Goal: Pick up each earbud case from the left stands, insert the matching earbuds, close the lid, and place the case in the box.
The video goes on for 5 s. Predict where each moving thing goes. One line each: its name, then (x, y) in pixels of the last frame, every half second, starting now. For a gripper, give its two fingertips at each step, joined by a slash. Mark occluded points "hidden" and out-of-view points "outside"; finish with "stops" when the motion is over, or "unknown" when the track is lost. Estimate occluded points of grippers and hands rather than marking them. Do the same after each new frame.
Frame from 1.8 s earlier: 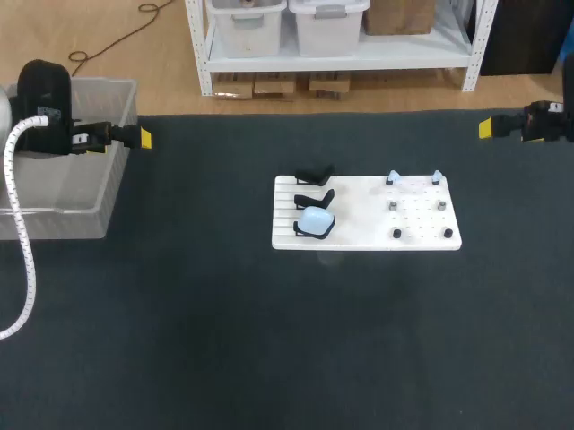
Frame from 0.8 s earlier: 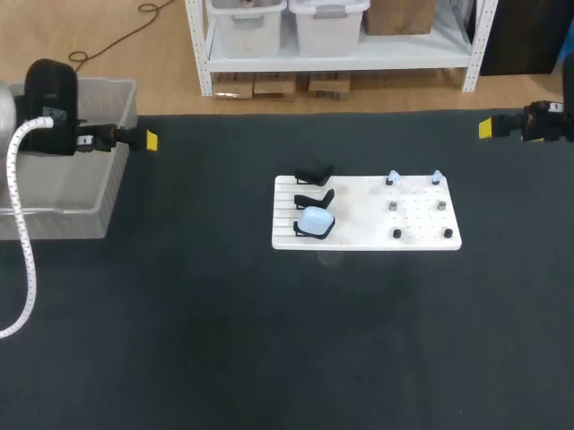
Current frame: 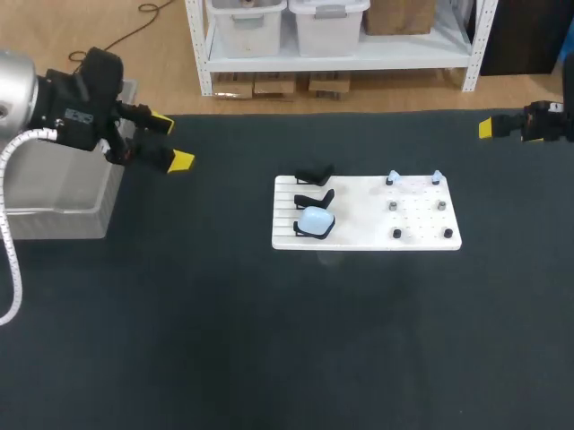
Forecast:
robot's left gripper: (169, 128)/(188, 159) (204, 132)/(205, 174) (235, 159)/(226, 201) (268, 182)/(261, 220) (274, 194)/(271, 221) (282, 204)/(279, 229) (291, 206)/(289, 226) (299, 210)/(298, 227) (306, 210)/(304, 227) (311, 212)/(310, 228) (315, 215)/(313, 232)

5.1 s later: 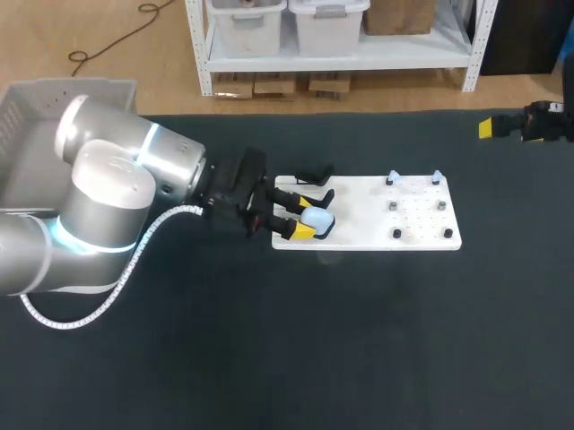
light blue earbud case: (317, 221) (313, 208) (307, 191) (301, 176) (304, 177) (308, 181) stops
robot's left gripper: (315, 216)/(313, 232) (315, 218)/(313, 227) (306, 181)/(305, 192) (303, 175)/(301, 186) (304, 176)/(303, 187) (309, 178)/(308, 190) stops
robot's right gripper: (482, 133)/(522, 136) (482, 133)/(522, 136) (482, 133)/(522, 136) (482, 133)/(522, 136) (482, 133)/(522, 136) (461, 142)/(499, 141) (408, 163)/(446, 151) (368, 190)/(408, 173) (348, 208)/(389, 190) (328, 206)/(370, 189) (314, 198)/(356, 183)

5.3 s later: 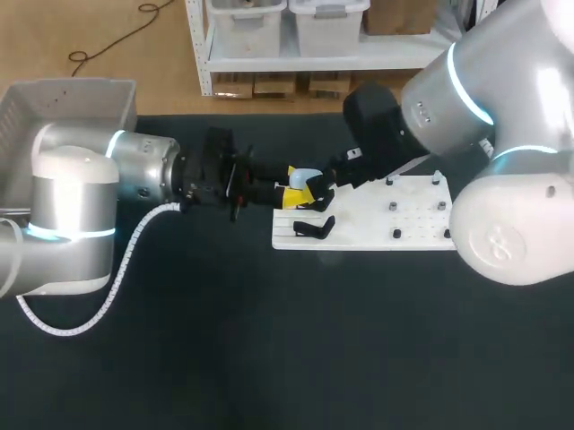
robot's right gripper: (310, 198)/(352, 184) (311, 194)/(353, 182) (311, 185)/(354, 174) (325, 152)/(366, 137) (399, 152)/(444, 127) (425, 172)/(477, 149) (419, 176)/(468, 160) (428, 179)/(461, 169) (430, 179)/(454, 171) (430, 182)/(452, 174) (432, 180)/(450, 173)

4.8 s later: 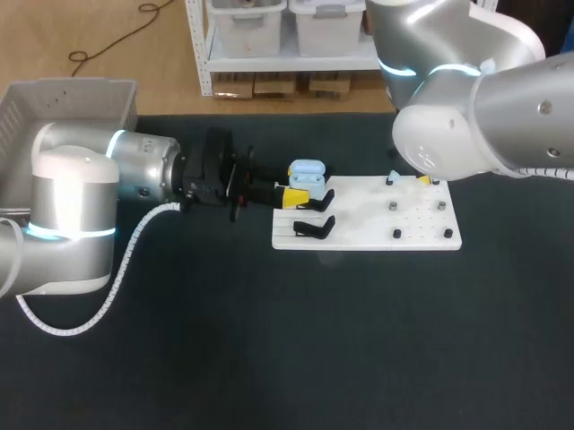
light blue earbud: (437, 176) hidden hidden hidden hidden hidden (418, 150) (398, 153) (371, 157) (354, 159) (339, 162)
robot's right gripper: (431, 181)/(451, 173) (431, 181)/(449, 174) (433, 182)/(448, 176) (435, 181)/(447, 176) (436, 181)/(445, 178) (435, 178)/(444, 175) (427, 162)/(437, 159) (390, 156)/(401, 155) (373, 160)/(385, 159) (353, 162)/(365, 163) (337, 161)/(348, 165)

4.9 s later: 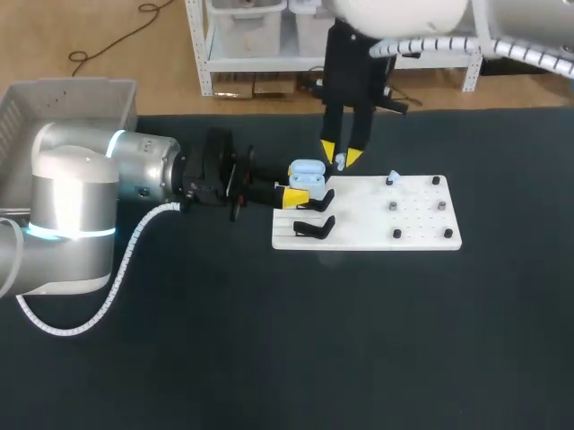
light blue earbud: (340, 161) (334, 164) (329, 167) (326, 172) (323, 175) (321, 176) (320, 177) (321, 178) (322, 178) (322, 181) (324, 183)
robot's left gripper: (310, 182)/(308, 193) (310, 183)/(308, 194) (318, 185)/(316, 196) stops
robot's right gripper: (337, 163)/(348, 166) (339, 158)/(350, 161) (326, 168)/(337, 170) (326, 176)/(337, 178) (320, 177)/(331, 178) (316, 174)/(327, 175) (320, 177)/(330, 179) (321, 178)/(331, 179) (322, 178)/(332, 180) (317, 180)/(334, 183) (311, 157)/(341, 163)

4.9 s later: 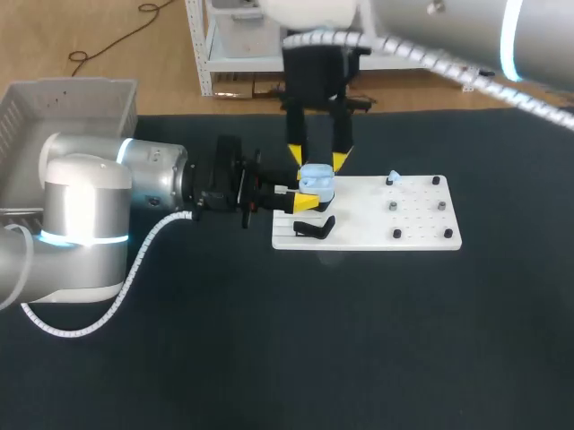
robot's right gripper: (307, 166)/(337, 171) (342, 131)/(376, 139) (379, 148)/(420, 157) (386, 165)/(425, 176) (393, 170)/(417, 175) (388, 177)/(411, 181) (388, 177)/(409, 182) (389, 178)/(406, 182) (389, 178)/(403, 181) stops

